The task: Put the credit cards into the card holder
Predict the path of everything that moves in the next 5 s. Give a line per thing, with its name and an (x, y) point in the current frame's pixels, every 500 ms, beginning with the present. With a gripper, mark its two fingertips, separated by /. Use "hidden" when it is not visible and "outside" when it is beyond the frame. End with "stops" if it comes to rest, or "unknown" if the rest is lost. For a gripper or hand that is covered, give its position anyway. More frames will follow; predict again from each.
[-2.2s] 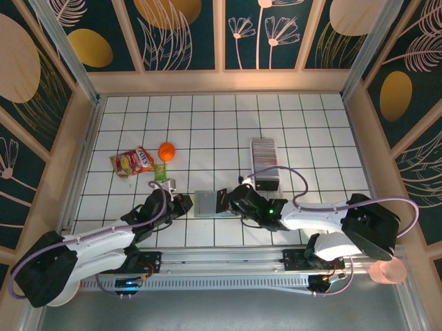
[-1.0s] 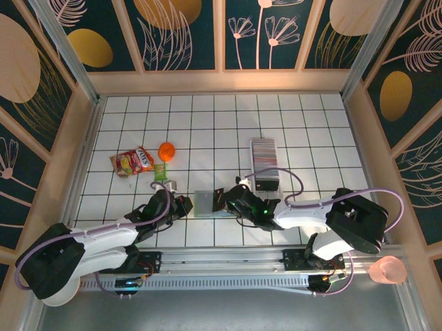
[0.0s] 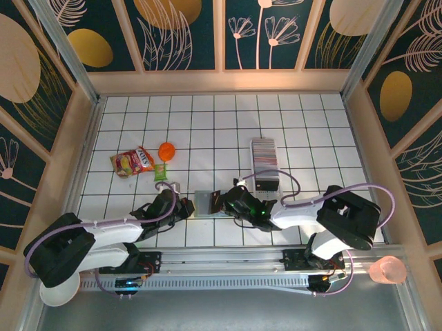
black credit card: (216, 202) (213, 203) (211, 203) (209, 203) (210, 203) (213, 202) (213, 202) (210, 202) stops
robot's left gripper: (193, 205)/(193, 205) (192, 205)/(192, 205) (193, 205)/(193, 205) (194, 206)/(194, 206) (194, 206)/(194, 206) (193, 205)/(193, 205) (197, 198)/(197, 198) (197, 199)/(197, 199) (195, 199)/(195, 199) (193, 195)/(194, 194) (193, 200)/(195, 199)
robot's right gripper: (218, 201)/(219, 201) (215, 202)/(215, 202) (216, 201)/(216, 201) (212, 202)/(215, 203) (211, 200)/(219, 202) (216, 199)/(223, 200) (218, 195)/(225, 197) (214, 196)/(219, 197) (208, 197)/(214, 199) (215, 209)/(225, 210) (224, 210)/(234, 211)

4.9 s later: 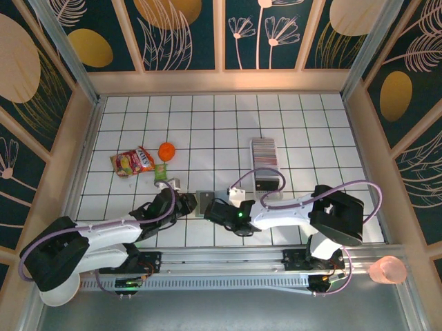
robot's left gripper: (192, 200)/(195, 199) (193, 201)/(196, 200) (193, 204)/(195, 203) (193, 205)/(195, 204) (193, 206)/(194, 205) (191, 206)/(192, 206) (185, 200)/(186, 199) (181, 195)/(184, 194) stops
robot's right gripper: (224, 211)/(234, 212) (224, 207)/(234, 209) (221, 207)/(233, 210) (212, 203)/(225, 206) (203, 203)/(215, 206) (194, 201)/(204, 205) (192, 190)/(203, 188) (218, 195)/(225, 168) (271, 186)/(271, 163) (267, 182)/(265, 160) (266, 183)/(263, 161)

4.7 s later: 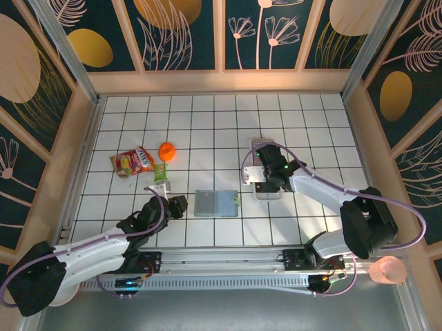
black credit card: (267, 186) (267, 187) (267, 188) (267, 185) (267, 183) (268, 183) (270, 184) (270, 185) (254, 180) (232, 176) (226, 187)
robot's left gripper: (181, 198)/(185, 197) (180, 198)/(185, 197) (180, 198)/(185, 198) (180, 199)/(184, 198) (179, 200)/(184, 199) (179, 200)/(184, 199) (179, 200)/(183, 200) (180, 201)/(184, 200) (182, 198)/(186, 197) (190, 198)/(193, 197) (196, 199)/(196, 199)
robot's right gripper: (266, 182)/(264, 161) (265, 182)/(263, 160) (265, 188)/(261, 163) (266, 185)/(262, 162) (267, 181)/(264, 165) (268, 180)/(266, 171) (268, 177)/(267, 173) (267, 180)/(267, 179) (251, 172)/(251, 172) (235, 193)/(235, 193) (226, 199)/(226, 199)

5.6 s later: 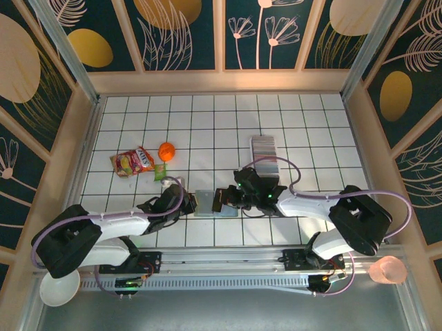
black credit card: (220, 200) (219, 202) (218, 204) (217, 205) (216, 205) (215, 205) (215, 205) (213, 204) stops

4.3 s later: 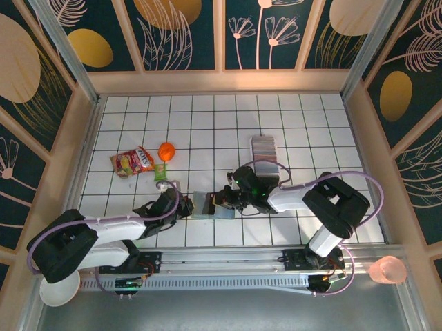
robot's right gripper: (215, 202)/(215, 202) (216, 202)/(216, 202) (215, 203)/(215, 203) (215, 204)/(215, 204) (213, 205)/(214, 205) (213, 197)/(221, 199) (215, 198)/(223, 199) (216, 200)/(220, 200) (216, 209)/(221, 209) (213, 208)/(218, 209) (207, 207)/(212, 208)

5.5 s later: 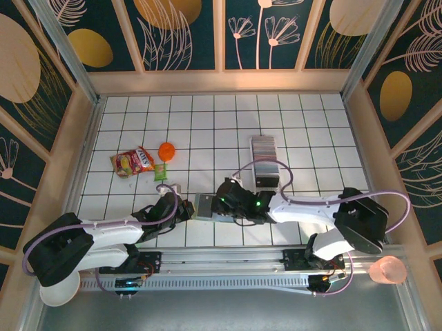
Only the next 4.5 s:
robot's right gripper: (214, 204)/(221, 205) (228, 217)/(235, 218) (227, 212)/(234, 213) (226, 208)/(238, 210) (222, 209)/(233, 211) (214, 209)/(225, 211) (208, 208)/(219, 211) (200, 206)/(210, 208) (193, 192)/(202, 192) (229, 174)/(238, 175)

